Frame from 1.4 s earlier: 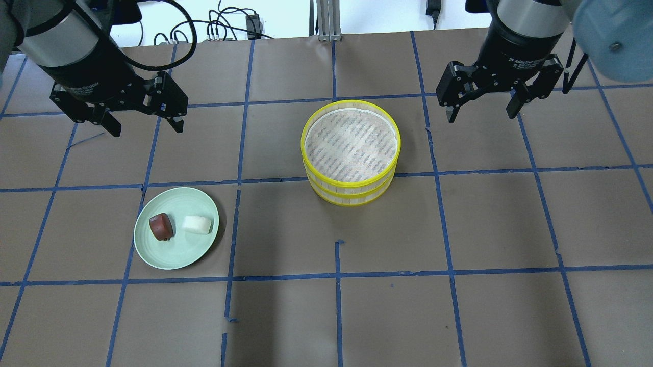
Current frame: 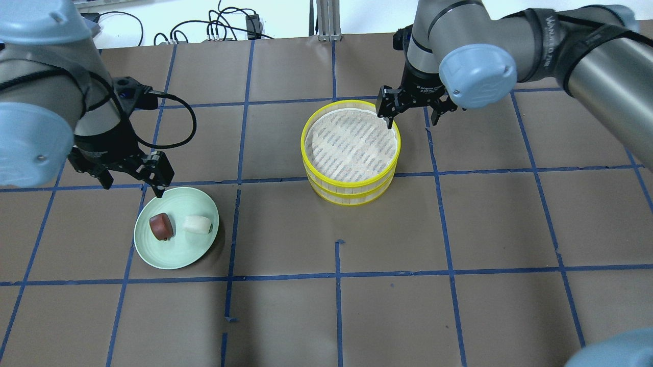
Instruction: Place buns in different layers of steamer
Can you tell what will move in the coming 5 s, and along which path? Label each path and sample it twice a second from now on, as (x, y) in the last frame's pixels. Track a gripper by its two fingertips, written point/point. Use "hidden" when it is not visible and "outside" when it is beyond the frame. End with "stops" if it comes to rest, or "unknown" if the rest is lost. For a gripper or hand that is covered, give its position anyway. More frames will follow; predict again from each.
yellow-rimmed steamer layer: (350, 148) (349, 148) (348, 149) (365, 149) (411, 153) (458, 157) (476, 161) (475, 161) (451, 155) (398, 144) (378, 147)
white bun: (197, 224) (197, 224) (197, 224) (203, 216) (224, 189) (245, 162) (293, 157) (324, 162) (336, 164) (336, 164) hidden
robot's left gripper: (118, 189)/(164, 196) (164, 195)/(201, 199) (176, 206)/(210, 209) (187, 224)/(206, 226) (194, 213)/(197, 213) (221, 154)/(224, 154) (292, 152)/(295, 152) (300, 161)/(322, 154) (233, 152)/(273, 152) (145, 204)/(184, 208) (132, 233)/(166, 237)
robot's right gripper: (388, 129)/(427, 126) (377, 142)/(411, 141) (392, 149)/(397, 149) (405, 145)/(409, 145) (470, 139)/(474, 138) (514, 144)/(518, 143) (517, 148)/(520, 147) (516, 148)/(519, 147) (508, 145)/(512, 144) (442, 140)/(446, 140) (396, 152)/(400, 152)

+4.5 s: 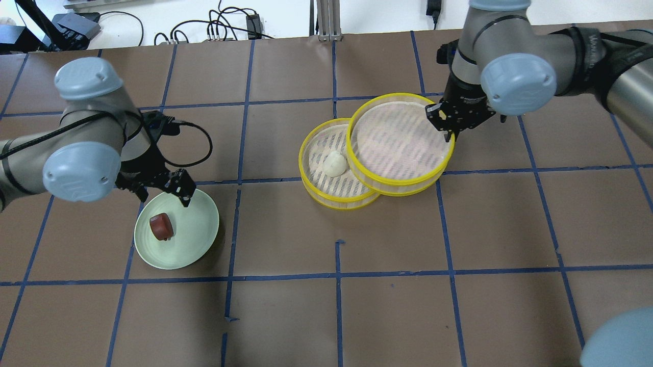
yellow-rimmed steamer layer: (400, 144) (379, 146) (358, 149) (343, 150) (342, 150) (344, 152) (348, 151) stops
reddish-brown bun: (161, 226) (161, 226) (161, 226) (164, 211) (179, 171) (224, 148) (269, 134) (302, 125) (320, 132) (327, 135) (330, 135)
robot's left gripper: (149, 198)/(188, 203) (131, 233)/(166, 237) (140, 231)/(171, 234) (157, 222)/(165, 222) (183, 164)/(186, 164) (229, 146)/(233, 145) (271, 135)/(275, 133) (310, 127)/(313, 125) (323, 129)/(333, 121) (301, 128)/(336, 107) (225, 120)/(266, 115)
robot's right gripper: (448, 140)/(452, 139) (397, 151)/(401, 151) (392, 156)/(396, 156) (390, 154)/(393, 154) (388, 154)/(392, 155) (389, 154)/(397, 155) (395, 150)/(405, 151) (397, 143)/(413, 145) (429, 113)/(470, 118) (446, 110)/(498, 108) (447, 119)/(500, 116)

